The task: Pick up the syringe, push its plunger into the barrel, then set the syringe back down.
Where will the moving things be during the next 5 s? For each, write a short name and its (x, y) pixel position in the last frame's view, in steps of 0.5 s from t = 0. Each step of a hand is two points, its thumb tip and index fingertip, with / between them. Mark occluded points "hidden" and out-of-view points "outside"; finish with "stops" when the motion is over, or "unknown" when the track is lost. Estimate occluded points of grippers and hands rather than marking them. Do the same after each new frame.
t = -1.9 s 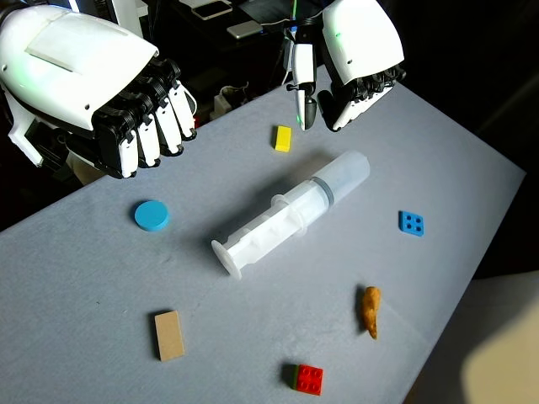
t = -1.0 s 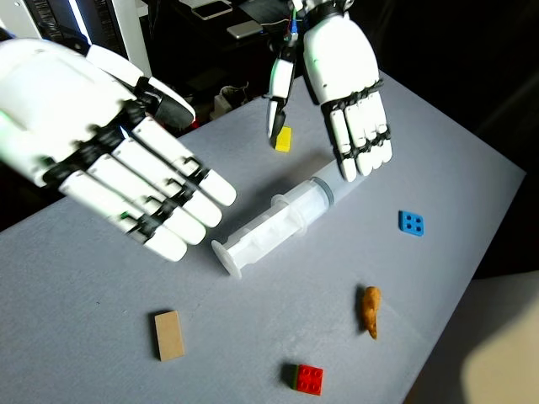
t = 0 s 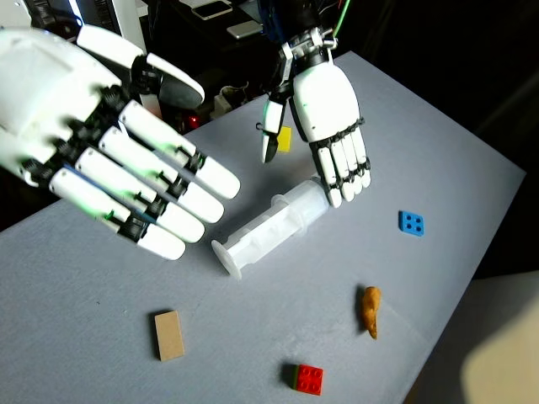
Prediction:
large translucent plastic syringe: (294, 210) (294, 210) (294, 210) (294, 210) (293, 210) (291, 208) (291, 205) (290, 205) (289, 204) (296, 204) (308, 202)
left robot hand: (200, 101)/(237, 191) (200, 103)/(236, 192) (200, 103)/(236, 191) (200, 103)/(236, 193) (200, 104)/(237, 193) (200, 104)/(236, 194) (200, 105)/(233, 197) (187, 121)/(196, 237) (175, 136)/(159, 276) (155, 158)/(144, 316) (192, 164)/(193, 300)
right robot hand: (266, 162)/(336, 207) (267, 171)/(334, 211) (264, 180)/(329, 220) (266, 190)/(328, 231) (275, 197)/(336, 236) (274, 199)/(334, 239) (276, 196)/(318, 230) (272, 192)/(314, 229) (269, 189)/(310, 229) (276, 181)/(313, 236) (287, 178)/(323, 237)

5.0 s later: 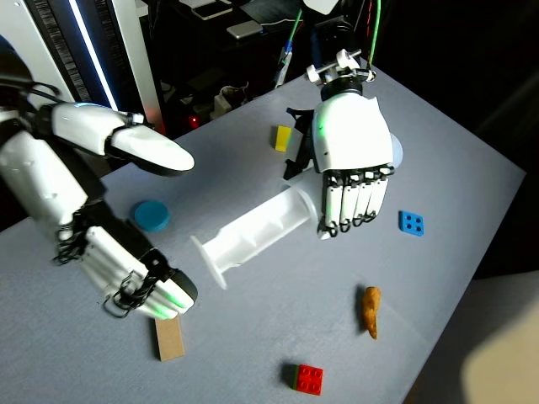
large translucent plastic syringe: (308, 202) (318, 202) (326, 199) (335, 196) (344, 193) (354, 189) (365, 182) (371, 175) (369, 175) (340, 187) (315, 197)
left robot hand: (192, 164)/(193, 300) (224, 165)/(233, 280) (236, 166)/(245, 271) (253, 159)/(264, 262) (269, 153)/(283, 253) (287, 145)/(302, 242) (307, 124)/(327, 216) (317, 103)/(340, 192) (312, 97)/(339, 188) (279, 99)/(317, 222) (244, 133)/(275, 244)
right robot hand: (287, 178)/(323, 237) (296, 179)/(334, 237) (304, 178)/(341, 234) (310, 178)/(349, 232) (315, 178)/(356, 230) (321, 177)/(363, 229) (323, 175)/(364, 228) (321, 174)/(360, 227) (318, 174)/(357, 228) (290, 178)/(325, 235) (269, 193)/(303, 246)

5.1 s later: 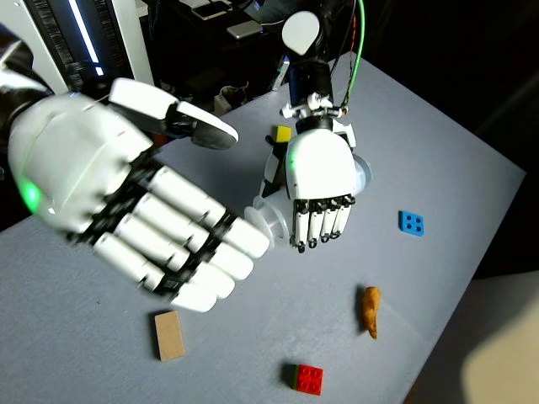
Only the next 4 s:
large translucent plastic syringe: (310, 199) (301, 205) (298, 211) (296, 217) (293, 221) (289, 222) stops
left robot hand: (237, 140)/(267, 248) (221, 137)/(268, 208) (215, 138)/(266, 199) (212, 140)/(264, 198) (212, 140)/(265, 194) (212, 139)/(266, 193) (212, 139)/(267, 192) (210, 142)/(253, 200) (196, 144)/(217, 191)
right robot hand: (264, 196)/(298, 248) (258, 198)/(288, 252) (256, 202)/(286, 256) (255, 206)/(286, 259) (251, 208)/(289, 274) (252, 204)/(307, 279) (277, 196)/(351, 251) (292, 180)/(364, 217) (297, 161)/(337, 174)

